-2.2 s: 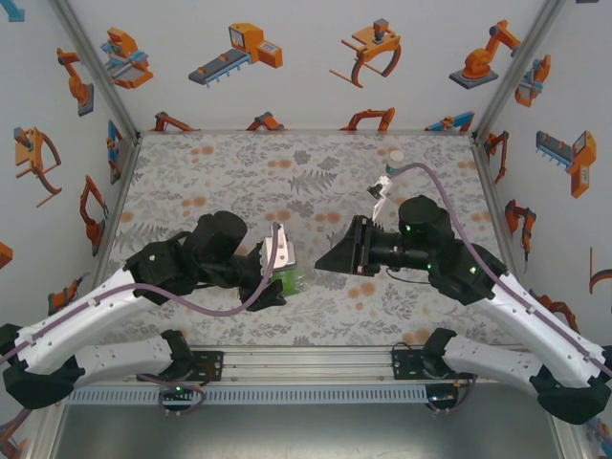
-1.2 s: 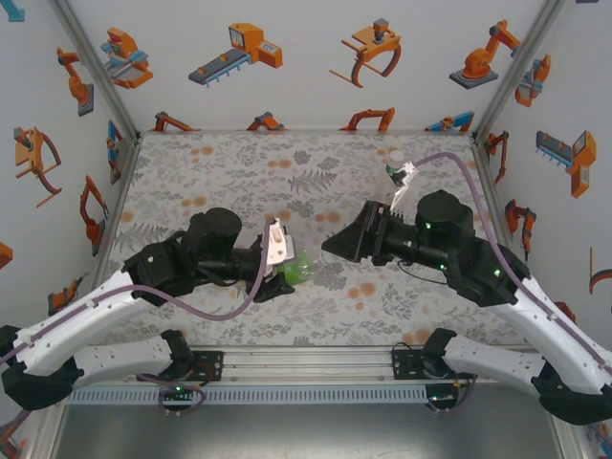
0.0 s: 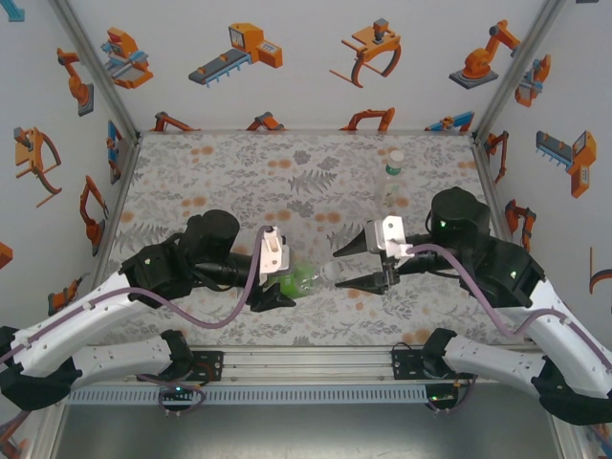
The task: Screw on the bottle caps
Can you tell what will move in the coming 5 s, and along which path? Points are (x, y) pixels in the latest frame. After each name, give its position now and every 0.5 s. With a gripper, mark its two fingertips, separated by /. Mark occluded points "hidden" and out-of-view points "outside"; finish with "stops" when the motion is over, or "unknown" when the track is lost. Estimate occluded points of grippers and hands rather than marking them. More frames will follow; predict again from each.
white bottle cap: (330, 271) (328, 266) (326, 262) (326, 263) (326, 265) (327, 267) (327, 269) (327, 271) (327, 270) (325, 263) (324, 256)
robot's left gripper: (305, 272)/(304, 298) (304, 273)/(303, 299) (299, 268)/(300, 293) (295, 262)/(299, 286) (302, 261)/(304, 286) (305, 271)/(305, 296) (305, 275)/(304, 300) (305, 275)/(304, 300) (303, 274)/(302, 299) (297, 262)/(300, 287) (295, 260)/(298, 285)
robot's right gripper: (334, 280)/(331, 253) (332, 276)/(329, 257) (325, 249)/(329, 239) (329, 234)/(335, 242) (330, 222)/(342, 227) (332, 259)/(336, 234) (333, 278)/(329, 249) (328, 276)/(325, 254) (326, 268)/(325, 252) (326, 234)/(333, 234) (330, 232)/(337, 239)

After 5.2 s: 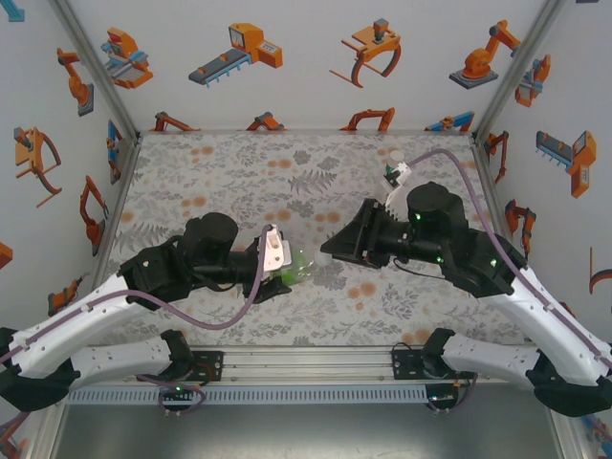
clear bottle with green label: (294, 270) (296, 278) (297, 280) (297, 280) (297, 280) (297, 279) (296, 273) (295, 271) (295, 269) (295, 269) (304, 250)
white bottle cap: (323, 253) (325, 265) (326, 269) (326, 269) (326, 270) (325, 267) (324, 257) (322, 253) (321, 252) (320, 251) (323, 235)
robot's left gripper: (298, 259)/(301, 284) (303, 269)/(303, 294) (304, 272)/(303, 297) (304, 272)/(303, 297) (304, 271)/(303, 297) (302, 271)/(302, 296) (300, 261)/(303, 286) (300, 259)/(304, 283) (300, 257)/(304, 281) (300, 255)/(304, 279) (293, 241)/(304, 277)
robot's right gripper: (331, 227)/(340, 233) (328, 244)/(336, 228) (324, 272)/(322, 247) (324, 272)/(321, 250) (323, 271)/(321, 253) (322, 257)/(324, 245) (330, 237)/(336, 241) (327, 229)/(335, 236) (327, 229)/(336, 235) (328, 229)/(336, 234) (327, 217)/(337, 221)

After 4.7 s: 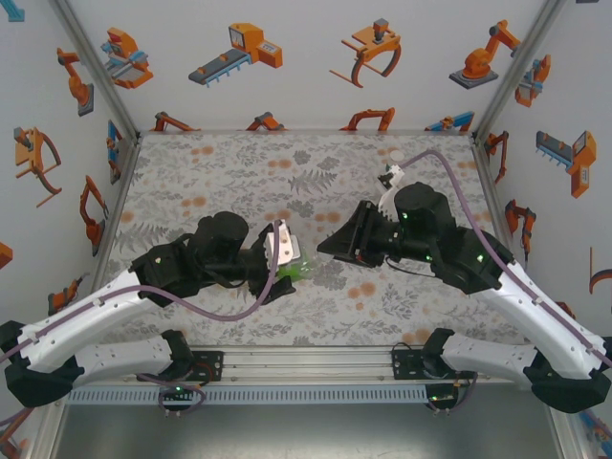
clear bottle with green label: (295, 269) (310, 238) (334, 202) (343, 192) stops
white bottle cap: (320, 251) (325, 223) (339, 185) (345, 175) stops
robot's left gripper: (299, 252)/(305, 281) (285, 236)/(299, 272) (264, 232)/(287, 263) (261, 240)/(285, 269) (262, 241)/(285, 269) (261, 241)/(285, 269) (261, 242)/(285, 268) (259, 242)/(284, 261) (258, 251)/(283, 268) (267, 258)/(283, 265) (266, 258)/(284, 264)
robot's right gripper: (328, 228)/(336, 234) (329, 202)/(340, 205) (337, 166)/(349, 165) (340, 160)/(351, 159) (340, 160)/(351, 159) (338, 160)/(354, 159) (348, 152)/(365, 151) (372, 176)/(391, 177) (378, 194)/(397, 196) (379, 204)/(398, 206) (379, 209)/(397, 211)

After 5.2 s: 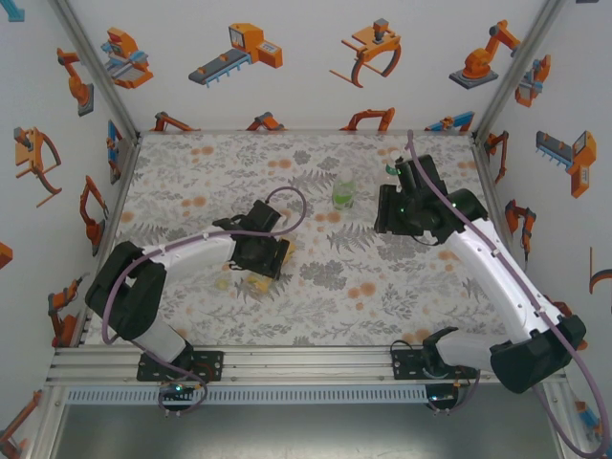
bottle with yellow-orange label: (271, 265) (261, 251) (249, 236) (240, 233) (233, 240) (226, 248) (225, 248) (223, 247) (225, 244) (231, 238) (237, 232)
pale yellow bottle cap: (222, 284) (222, 284) (222, 284) hidden hidden hidden hidden hidden hidden (292, 274) (323, 274)
robot's left gripper: (267, 257)/(284, 263) (262, 244)/(279, 249) (241, 222)/(259, 229) (225, 227)/(240, 240) (222, 237)/(233, 257) (220, 239)/(229, 260) (218, 239)/(228, 261) (218, 239)/(228, 261) (212, 235)/(224, 255) (224, 233)/(236, 249) (232, 227)/(244, 240)
robot's right gripper: (379, 210)/(397, 212) (376, 209)/(392, 211) (334, 223)/(349, 223) (273, 238)/(286, 236) (239, 246)/(250, 244) (218, 257)/(228, 255) (220, 264)/(228, 262) (223, 267)/(226, 266) (239, 267)/(239, 267) (296, 255)/(296, 255) (332, 259)/(332, 259)

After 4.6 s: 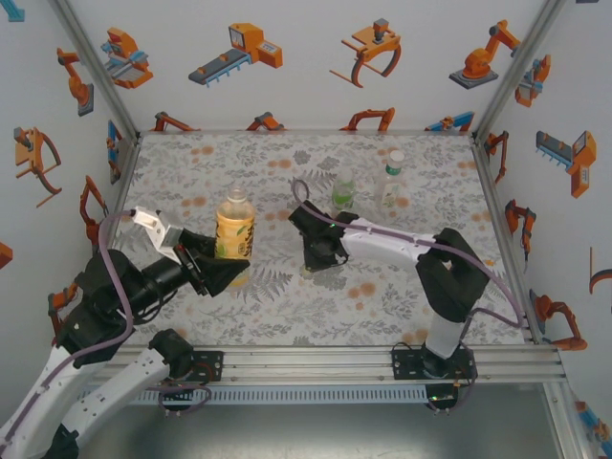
pale yellow bottle cap: (308, 273) (327, 275) (326, 275) (326, 275) (326, 275) (324, 277) (320, 276) (316, 275) (322, 277) stops
robot's right gripper: (311, 255)/(311, 255) (331, 258)/(331, 258) (329, 258)/(335, 258) (322, 251)/(333, 251) (319, 257)/(332, 257) (319, 261)/(332, 261) (315, 259)/(320, 260) (315, 255)/(323, 258) (328, 249)/(341, 251) (312, 255)/(328, 255) (316, 262)/(331, 262)

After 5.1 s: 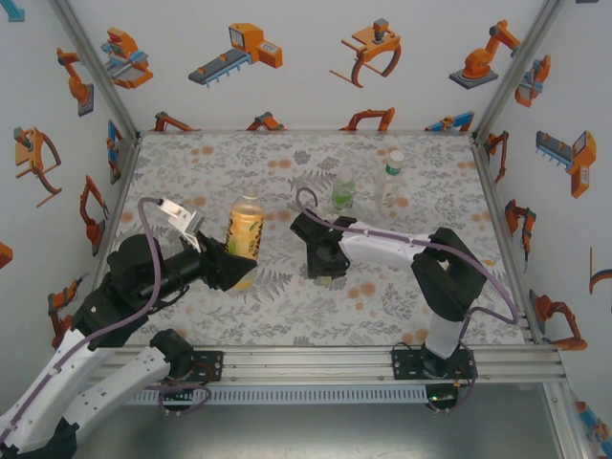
bottle with yellow-orange label: (244, 239) (248, 238) (248, 238) (248, 238) (248, 238) (249, 239) (255, 241) (262, 249) (270, 260) (278, 271) (280, 273)
pale yellow bottle cap: (325, 279) (325, 279) (325, 279) (325, 279) (325, 279) (324, 277) (321, 267) (322, 266) (325, 266) (328, 267) (323, 266)
robot's left gripper: (236, 236)/(250, 245) (240, 236)/(253, 245) (240, 236)/(253, 245) (240, 236)/(253, 245) (240, 236)/(253, 244) (240, 236)/(253, 245) (246, 236)/(258, 248) (263, 240)/(273, 258) (275, 255)/(277, 279) (278, 263)/(278, 287) (278, 263)/(278, 287)
robot's right gripper: (316, 262)/(331, 262) (317, 264)/(331, 264) (319, 264)/(332, 264) (319, 264)/(332, 264) (319, 264)/(331, 264) (319, 264)/(330, 263) (318, 254)/(329, 253) (319, 232)/(330, 229) (331, 235)/(338, 225) (328, 263)/(329, 247) (320, 265)/(320, 249)

